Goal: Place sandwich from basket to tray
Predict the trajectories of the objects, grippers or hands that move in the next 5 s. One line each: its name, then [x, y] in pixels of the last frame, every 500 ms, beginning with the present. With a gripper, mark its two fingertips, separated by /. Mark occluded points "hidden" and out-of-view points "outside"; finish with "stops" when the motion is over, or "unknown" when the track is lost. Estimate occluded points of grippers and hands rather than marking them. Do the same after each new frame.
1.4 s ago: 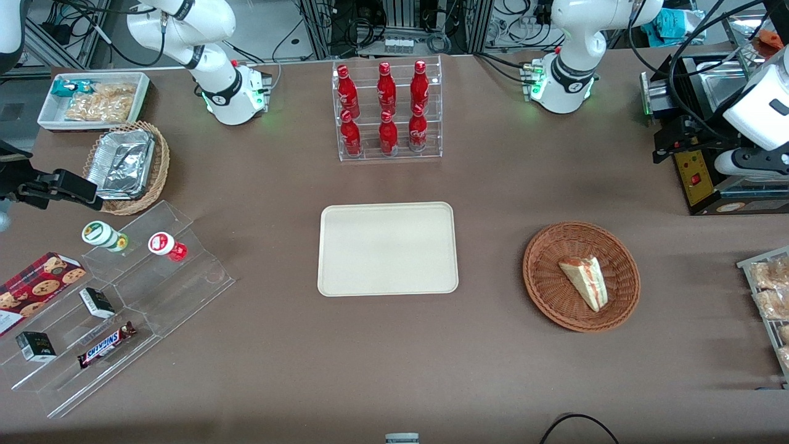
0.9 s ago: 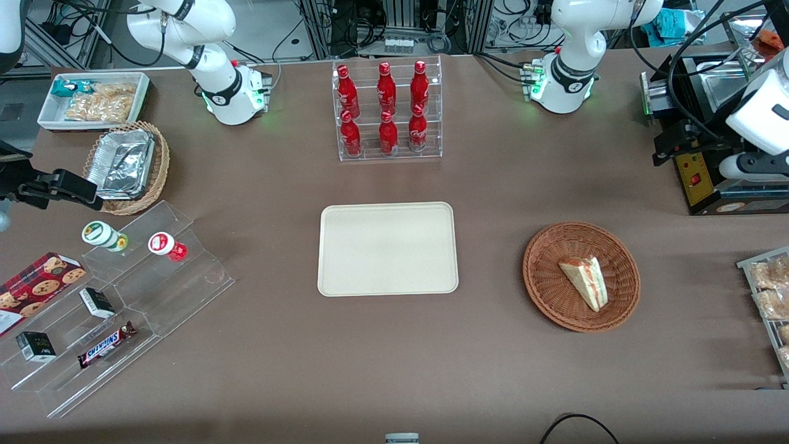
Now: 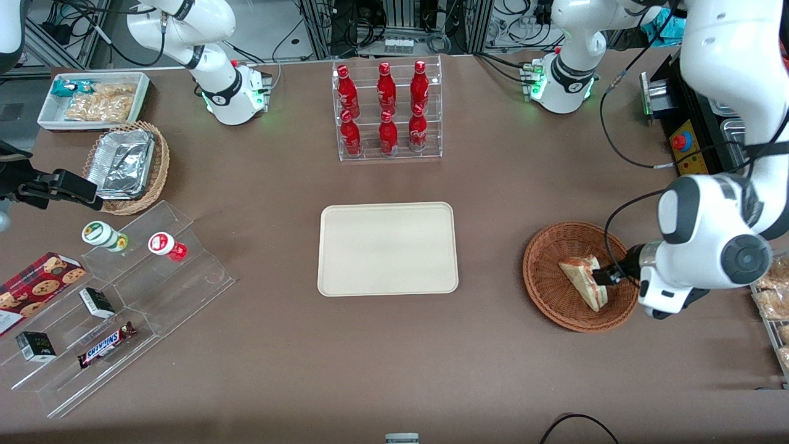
triangular sandwich: [586, 281] [586, 281] [583, 283] [550, 279] [483, 266] [417, 252] [393, 243] stops
gripper: [596, 273]/[627, 255] [583, 283]/[609, 263] [577, 277]/[596, 261] [555, 278]/[563, 271] [461, 251]/[469, 244] [406, 230]/[416, 227] [391, 223]/[401, 222] [387, 229]/[398, 228] [380, 230]/[410, 226] [465, 215]/[506, 210] [566, 191]/[611, 190]

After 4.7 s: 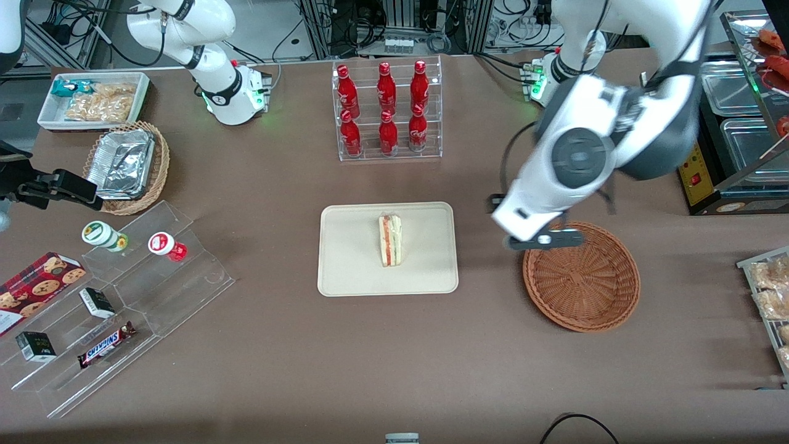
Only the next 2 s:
gripper: [503, 210]/[546, 206] [594, 183]/[641, 182] [615, 179]/[665, 178] [631, 165]/[684, 162] [635, 162]/[686, 162]

